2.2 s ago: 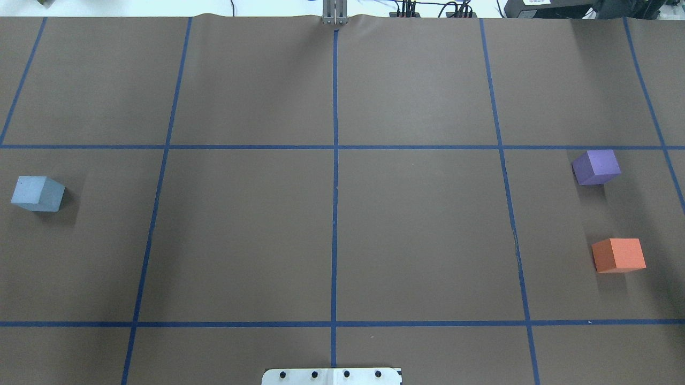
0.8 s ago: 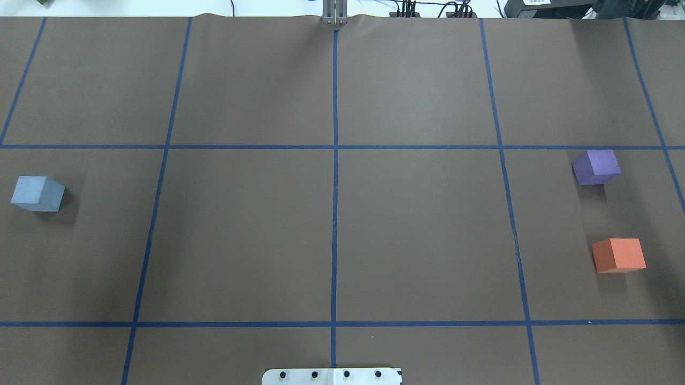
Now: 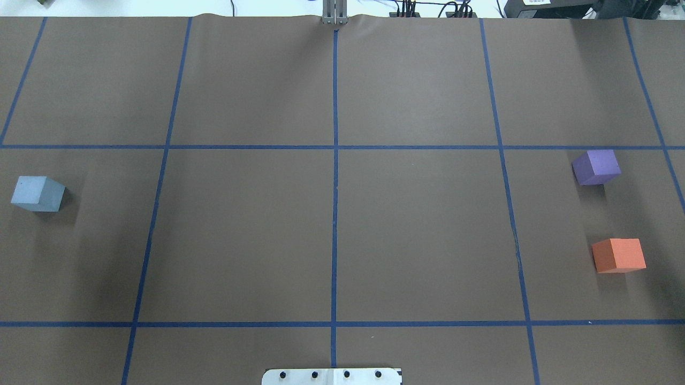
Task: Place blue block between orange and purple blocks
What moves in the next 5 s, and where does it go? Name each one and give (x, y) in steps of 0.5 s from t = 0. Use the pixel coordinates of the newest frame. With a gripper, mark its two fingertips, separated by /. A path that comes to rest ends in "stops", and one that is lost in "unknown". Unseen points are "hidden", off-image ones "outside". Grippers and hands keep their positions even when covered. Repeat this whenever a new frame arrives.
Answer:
light blue block: (37, 194) (37, 194) (39, 193) (40, 193) (55, 182) (139, 173) (220, 178) (272, 190) (323, 201) (333, 203) (333, 203)
robot's left gripper: outside outside/(32, 192) (6, 191)/(46, 194) (24, 190)/(55, 193) (43, 182)/(65, 184) (123, 162)/(146, 162) (248, 177)/(271, 177) (310, 194)/(334, 194) (316, 198)/(353, 198) (285, 161)/(328, 163) (158, 118)/(203, 128)
robot's right gripper: outside outside outside outside outside outside outside outside outside outside (607, 117)/(645, 114)

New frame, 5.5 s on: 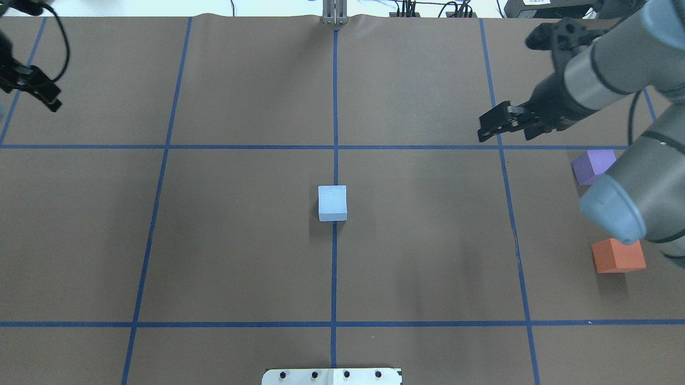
light blue block: (333, 203) (333, 203) (333, 203) (333, 203) (333, 203) (343, 202) (444, 186) (545, 170) (618, 169) (623, 190) (610, 206)
robot's left gripper: (5, 89)/(48, 107) outside outside outside outside outside outside outside stops
robot's right gripper: (479, 137)/(521, 134) (369, 167)/(413, 163) (329, 192)/(371, 186) (313, 201)/(353, 196) (315, 206)/(351, 200) (321, 201)/(345, 198) (384, 171)/(411, 166) (518, 146)/(544, 140) (602, 174)/(627, 170) (599, 195)/(622, 195) (590, 212)/(613, 211)

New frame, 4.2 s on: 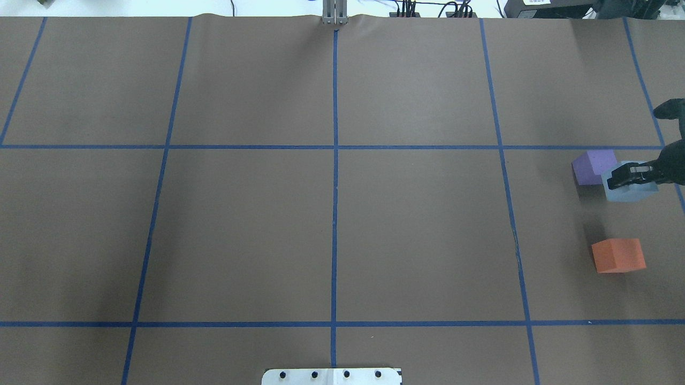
light blue block: (629, 182) (619, 197) (605, 213) stops
robot's right gripper: (607, 183)/(632, 182) (594, 204)/(616, 204) (586, 213)/(615, 211) (606, 206)/(641, 202) outside outside outside outside stops

